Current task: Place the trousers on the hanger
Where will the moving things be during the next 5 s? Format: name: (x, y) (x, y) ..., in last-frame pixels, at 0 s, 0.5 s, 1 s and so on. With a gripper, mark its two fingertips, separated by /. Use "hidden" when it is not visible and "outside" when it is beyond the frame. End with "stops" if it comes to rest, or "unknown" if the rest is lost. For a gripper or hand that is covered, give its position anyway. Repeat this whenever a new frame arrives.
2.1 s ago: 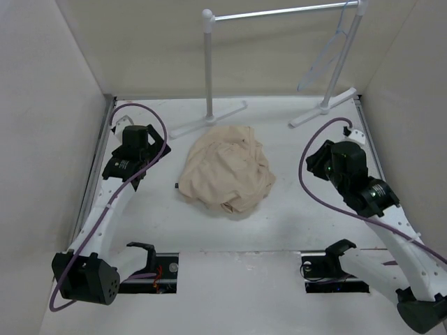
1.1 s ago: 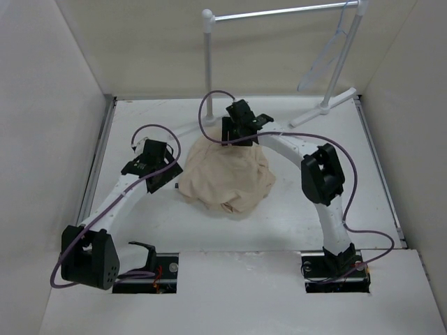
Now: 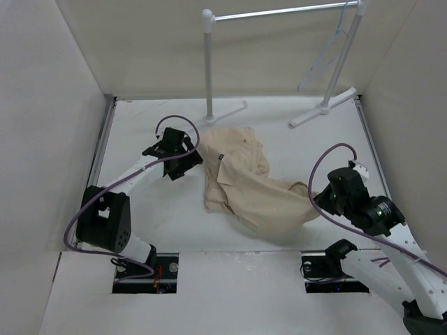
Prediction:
beige trousers: (250, 185) (243, 174) (209, 121) (212, 154) (215, 163) (215, 163) (212, 166) (209, 169) (212, 169) (218, 168) (219, 168)
robot's left gripper: (184, 173)/(200, 162) (204, 144)/(210, 138) (130, 83)/(131, 81) (159, 173)/(165, 162) (160, 155)/(169, 142) (198, 185)/(206, 180) (176, 205)/(178, 203) (172, 194)/(178, 188) (220, 193)/(226, 190) (209, 216)/(214, 213) (232, 213)/(243, 208)
robot's right gripper: (316, 198)/(316, 198) (311, 192)/(311, 192) (280, 83)/(280, 83) (323, 163)/(323, 163) (330, 165)/(340, 175) (309, 189)/(318, 194) (310, 202)/(311, 203) (306, 185)/(314, 191) (310, 158)/(315, 164) (327, 144)/(327, 144) (347, 128)/(352, 140)

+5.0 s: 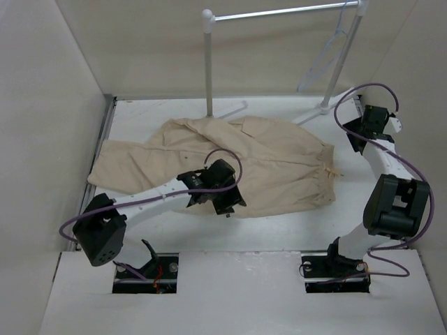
beige trousers: (219, 167) (219, 167) (219, 167) (220, 183) (220, 184) (220, 184) (220, 184) (220, 184) (220, 183) (218, 180) (213, 173)
robot's left gripper: (234, 210)/(244, 204) (170, 149)/(175, 137) (174, 196)/(180, 187) (172, 219)/(180, 210) (150, 155)/(155, 141) (154, 154)/(159, 141) (157, 145)/(157, 144) (158, 138)/(160, 124) (166, 138)/(166, 136) (168, 83)/(168, 81) (156, 125)/(159, 120)
robot's right gripper: (347, 128)/(353, 140) (263, 181)/(275, 185) (263, 208)/(264, 208) (276, 229)/(281, 231) (273, 202)/(273, 202) (258, 209)/(260, 209) (257, 203)/(268, 206) (259, 199)/(269, 202) (258, 199)/(269, 202) (260, 194)/(271, 197) (263, 195)/(273, 198)

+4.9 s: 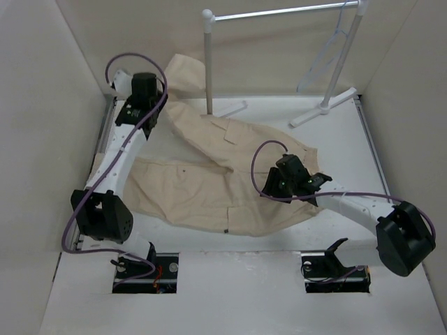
robot's left gripper: (158, 99)/(161, 94) (142, 146)/(148, 137) (189, 125)/(201, 122) (194, 117)/(204, 117) (197, 116)/(200, 116) (182, 113)/(183, 113) (110, 108)/(112, 107) (103, 150)/(106, 140) (119, 154)/(124, 143) (121, 146)/(128, 135) (140, 120)/(150, 114)
robot's right gripper: (261, 194)/(272, 198) (269, 192)/(276, 195) (271, 194)/(272, 195) (270, 194)/(271, 195) (268, 205)/(269, 205) (273, 197)/(274, 198) (287, 165)/(292, 169) (315, 146)/(324, 156) (314, 155)/(315, 157) (358, 144)/(361, 149) (301, 142)/(301, 142)

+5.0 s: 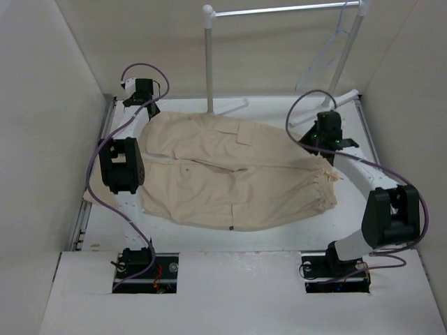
beige trousers: (210, 172) (210, 172) (210, 172) (210, 172) (210, 172) (210, 172) (210, 172) (204, 171) (203, 170) (228, 169) (232, 169)
robot's left gripper: (140, 120)/(150, 114) (142, 119)/(150, 116) (132, 118)/(134, 117) (92, 127)/(98, 122) (132, 106)/(141, 100) (134, 115)/(141, 113) (126, 114)/(128, 113) (93, 112)/(101, 105) (109, 115)/(121, 105) (154, 128)/(168, 118) (111, 193)/(119, 178)
robot's right gripper: (300, 142)/(300, 142) (272, 172)/(275, 173) (301, 161)/(311, 169) (322, 163)/(334, 174) (320, 160)/(331, 172) (315, 155)/(326, 167) (313, 158)/(324, 170) (314, 157)/(325, 169) (315, 164)/(315, 164) (349, 157)/(350, 159) (329, 130)/(338, 142)

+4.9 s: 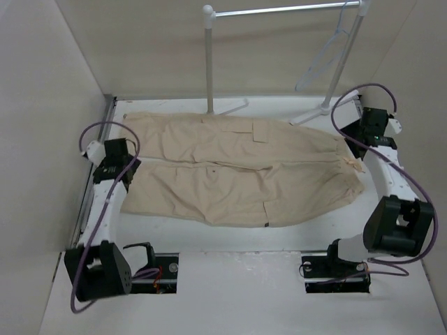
beige trousers: (232, 169) (232, 169) (232, 169) (232, 169) (232, 164) (233, 151) (235, 141) (236, 138) (236, 138) (236, 138) (236, 153)
robot's left gripper: (121, 179)/(131, 165) (125, 221)/(128, 207) (125, 202)/(125, 200) (128, 201)/(128, 199) (109, 179)/(110, 177) (106, 139)/(106, 137) (118, 103)/(120, 101) (116, 137)/(124, 120) (131, 157)/(135, 140) (132, 148)/(133, 144) (118, 157)/(119, 155)
robot's right gripper: (344, 133)/(352, 147) (316, 172)/(319, 175) (336, 193)/(341, 206) (340, 200)/(340, 200) (336, 184)/(336, 184) (347, 151)/(347, 151) (331, 119)/(332, 119) (335, 123)/(337, 128) (337, 153)/(343, 166) (342, 156)/(342, 156) (356, 163)/(356, 163)

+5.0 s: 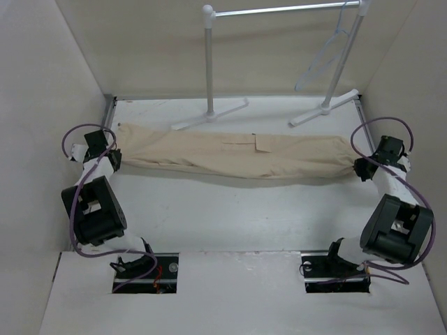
beige trousers: (236, 154) (237, 176) (237, 180) (240, 179) (282, 181) (264, 176) (240, 181) (240, 181) (230, 183) stops
robot's left gripper: (117, 161)/(117, 159) (115, 195)/(119, 179) (159, 163)/(170, 148) (168, 171)/(178, 157) (201, 159)/(214, 148) (153, 158)/(162, 143) (132, 175)/(138, 158) (202, 162)/(213, 154) (174, 180)/(185, 170) (196, 157)/(201, 153) (187, 181)/(193, 178)
robot's right gripper: (357, 168)/(357, 168) (356, 182)/(359, 199) (359, 188)/(363, 207) (358, 190)/(358, 190) (401, 130)/(401, 130) (269, 116)/(270, 116) (184, 188)/(199, 185) (273, 181)/(273, 181) (275, 209)/(276, 209) (274, 173)/(275, 173) (322, 63)/(323, 64)

